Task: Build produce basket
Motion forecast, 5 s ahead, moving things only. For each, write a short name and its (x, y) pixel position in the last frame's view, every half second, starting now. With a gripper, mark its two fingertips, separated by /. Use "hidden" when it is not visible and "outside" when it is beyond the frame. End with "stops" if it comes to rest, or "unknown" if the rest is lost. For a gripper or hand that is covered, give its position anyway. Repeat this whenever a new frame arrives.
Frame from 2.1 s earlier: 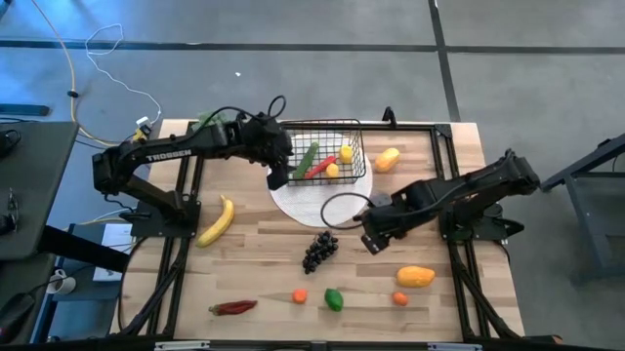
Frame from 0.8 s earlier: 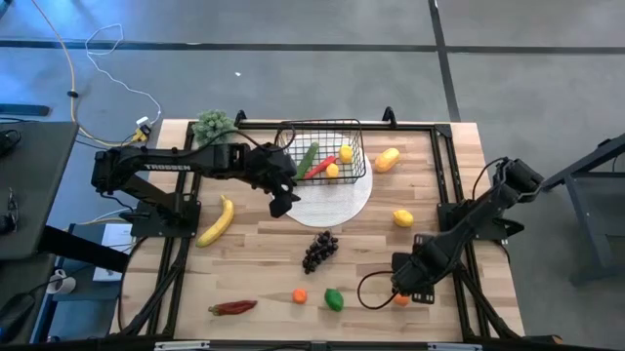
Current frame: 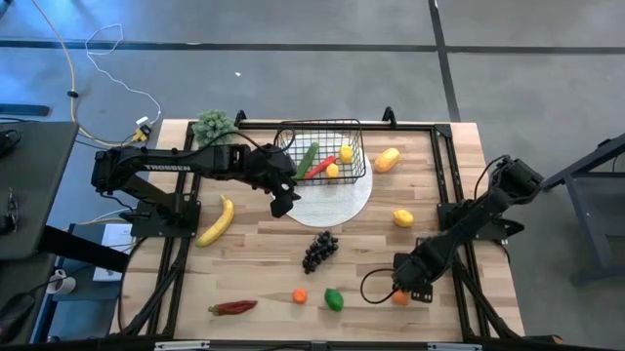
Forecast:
orange mango: hidden hidden (399, 273) (362, 241) (339, 184) (335, 129) (326, 126) (325, 136) (326, 144) (325, 146) (325, 149)
robot's left gripper: (296, 185)/(300, 197) (291, 180)/(295, 192) (281, 154)/(288, 166) (273, 135)/(280, 148) (269, 128)/(275, 140) (268, 128)/(276, 139) (267, 127)/(276, 137) (266, 128)/(275, 137) (268, 130)/(277, 140) (264, 133)/(275, 144) (253, 153)/(265, 164)
robot's right gripper: (420, 287)/(422, 267) (414, 288)/(416, 276) (398, 290)/(403, 278) (358, 252)/(365, 243) (338, 196)/(346, 188) (329, 140)/(336, 130) (321, 132)/(325, 121) (325, 152)/(328, 142) (328, 154)/(333, 140) (328, 151)/(335, 137) (334, 135)/(343, 122)

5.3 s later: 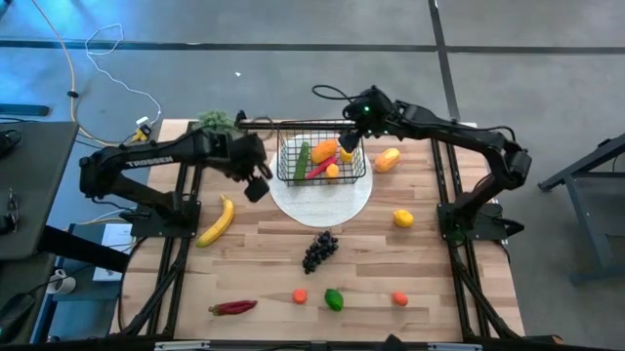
dark red chili pepper: (233, 307) (233, 307) (233, 307) (233, 307) (233, 307) (234, 306) (238, 299) (252, 281) (274, 237) (289, 182) (302, 149)
robot's left gripper: (254, 173)/(264, 186) (248, 218)/(252, 235) (240, 258)/(243, 276) (230, 279)/(231, 298) (227, 294)/(227, 314) (227, 295)/(228, 313) (230, 296)/(230, 302) (246, 283)/(246, 287) (271, 237)/(272, 240) (287, 184)/(289, 187) (302, 145)/(304, 148)
robot's right gripper: (339, 133)/(351, 122) (336, 156)/(348, 146) (331, 185)/(343, 174) (336, 198)/(349, 186) (336, 198)/(349, 187) (339, 201)/(352, 189) (342, 215)/(355, 203) (348, 235)/(362, 224) (352, 231)/(367, 221) (349, 205)/(366, 198) (350, 184)/(367, 179)

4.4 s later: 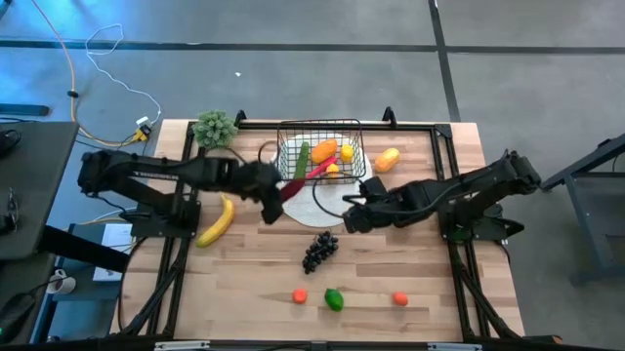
dark red chili pepper: (287, 193) (298, 149) (313, 148) (317, 155) (318, 162) (319, 168) stops
robot's left gripper: (285, 195)/(286, 198) (298, 149)/(300, 152) (314, 152)/(315, 155) (313, 157)/(316, 162) (311, 149)/(317, 158) (294, 143)/(299, 153) (272, 159)/(277, 169) (259, 187)/(263, 197) (257, 195)/(260, 205) stops
robot's right gripper: (349, 211)/(365, 203) (350, 187)/(367, 182) (352, 176)/(369, 172) (354, 176)/(371, 172) (351, 186)/(368, 181) (348, 190)/(365, 185) (340, 217)/(356, 213) (324, 258)/(340, 254) (326, 289)/(341, 283) (326, 299)/(341, 292) (326, 300)/(340, 291)

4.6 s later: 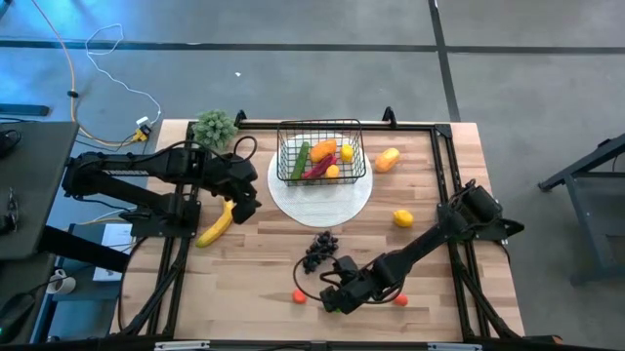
green lime: (334, 299) hidden hidden hidden (334, 210) (342, 164) (344, 157) hidden (346, 168) stops
robot's left gripper: (257, 193)/(261, 204) (257, 191)/(261, 202) (257, 189)/(261, 200) (257, 188)/(261, 199) (257, 185)/(261, 197) (256, 184)/(262, 197) (254, 183)/(262, 196) (253, 187)/(262, 200) (243, 191)/(253, 202) (235, 210)/(244, 222) (226, 218)/(236, 230)
robot's right gripper: (327, 299)/(341, 291) (325, 302)/(339, 292) (328, 302)/(340, 294) (330, 293)/(338, 289) (329, 227)/(337, 222) (340, 164)/(346, 160) (341, 158)/(347, 154) (340, 168)/(347, 159) (343, 161)/(351, 152) (347, 172)/(356, 164) (345, 188)/(354, 179)

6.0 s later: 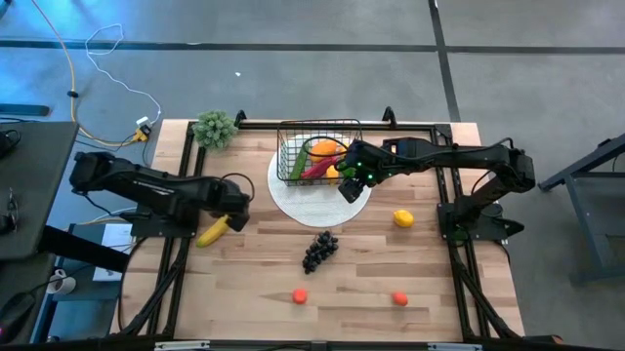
yellow banana: (219, 223) (217, 223) (223, 222) (242, 212) (270, 180) (285, 140) (296, 121) (299, 118) (302, 116) stops
robot's left gripper: (221, 207)/(233, 216) (219, 211)/(229, 218) (231, 214)/(237, 218) (250, 202)/(255, 205) (277, 175)/(281, 178) (285, 130)/(290, 133) (298, 116)/(302, 119) (304, 116)/(308, 119) (303, 112)/(307, 115) stops
robot's right gripper: (344, 188)/(354, 178) (345, 188)/(354, 178) (345, 188)/(354, 178) (346, 177)/(356, 168) (329, 163)/(337, 155) (320, 155)/(327, 148) (310, 139)/(317, 126) (305, 139)/(313, 127) (303, 137)/(311, 125) (304, 134)/(311, 126) (307, 133)/(310, 128)

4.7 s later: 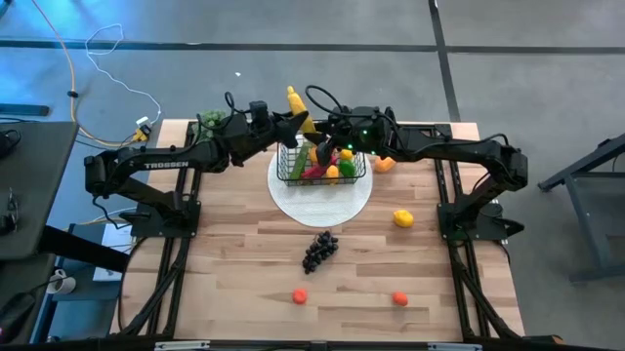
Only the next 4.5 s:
yellow banana: (302, 114) (304, 113) (307, 116) (304, 125) (298, 135) (297, 142) (297, 149) (298, 155) stops
robot's left gripper: (303, 110)/(307, 112) (304, 112)/(311, 119) (289, 114)/(298, 122) (272, 117)/(283, 126) (270, 121)/(281, 130) (270, 121)/(281, 130) (270, 121)/(281, 130) (268, 122)/(279, 132) (260, 123)/(269, 134) (265, 137)/(272, 150)
robot's right gripper: (306, 133)/(310, 128) (308, 133)/(312, 128) (315, 131)/(320, 126) (310, 143)/(314, 138) (302, 151)/(306, 147) (301, 149)/(308, 145) (300, 147)/(309, 142) (302, 143)/(312, 138) (329, 136)/(340, 131) (348, 169)/(360, 164)

